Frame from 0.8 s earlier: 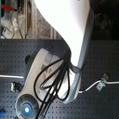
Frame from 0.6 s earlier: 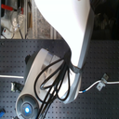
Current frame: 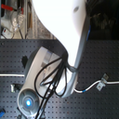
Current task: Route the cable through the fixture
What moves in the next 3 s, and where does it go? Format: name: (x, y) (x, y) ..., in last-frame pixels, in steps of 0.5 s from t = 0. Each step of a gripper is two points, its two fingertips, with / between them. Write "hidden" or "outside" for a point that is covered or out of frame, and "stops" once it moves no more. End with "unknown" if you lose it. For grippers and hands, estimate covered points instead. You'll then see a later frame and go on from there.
robot gripper: (43, 77)/(42, 80) (40, 76)/(38, 79) (37, 77)/(36, 80) (35, 79)/(33, 82) (33, 79)/(31, 82) (29, 77)/(28, 80) (27, 75)/(26, 78)

